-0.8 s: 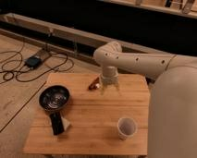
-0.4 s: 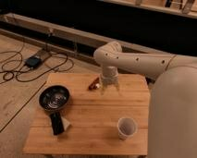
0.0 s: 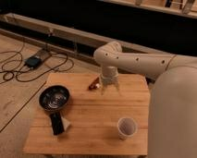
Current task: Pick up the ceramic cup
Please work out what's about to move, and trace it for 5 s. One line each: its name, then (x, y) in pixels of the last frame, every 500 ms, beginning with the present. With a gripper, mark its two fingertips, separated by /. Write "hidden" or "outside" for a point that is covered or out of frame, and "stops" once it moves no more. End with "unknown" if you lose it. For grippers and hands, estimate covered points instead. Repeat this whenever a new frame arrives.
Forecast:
white cup: (127, 128) (127, 128) (127, 128) (127, 128) (127, 128) (127, 128) (127, 128) (127, 128) (127, 128) (126, 128) (128, 124)
robot's right gripper: (117, 92)/(101, 97) (117, 92)/(101, 97) (117, 92)/(101, 97) (118, 93)/(102, 97) (123, 101)/(106, 104) (127, 115)/(108, 118) (128, 126)/(109, 128) (125, 131)/(106, 133) (125, 131)/(107, 134) (122, 134)/(111, 136) (118, 132)/(117, 132)

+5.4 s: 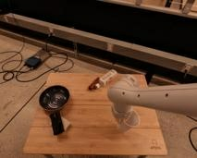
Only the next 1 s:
white cup: (129, 120) (128, 116) (128, 113)
robot's right gripper: (121, 124)/(119, 125) (120, 116)/(118, 117) (119, 116)/(118, 116)

